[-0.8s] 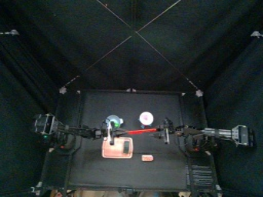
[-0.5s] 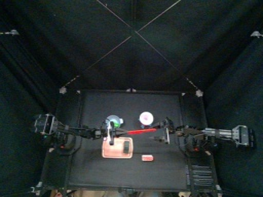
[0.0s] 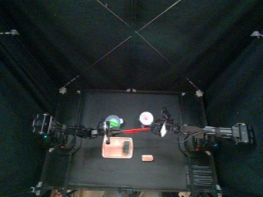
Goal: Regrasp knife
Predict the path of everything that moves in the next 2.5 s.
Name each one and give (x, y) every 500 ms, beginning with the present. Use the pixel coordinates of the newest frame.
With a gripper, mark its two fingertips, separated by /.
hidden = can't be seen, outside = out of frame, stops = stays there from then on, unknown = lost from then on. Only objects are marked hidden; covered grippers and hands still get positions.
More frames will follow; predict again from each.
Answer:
red knife: (134, 131) (134, 134) stops
robot's right gripper: (149, 130)/(152, 125) (150, 129)/(156, 123) (148, 135)/(150, 128) (146, 142)/(147, 132) (145, 141)/(145, 134) (144, 139)/(144, 134)

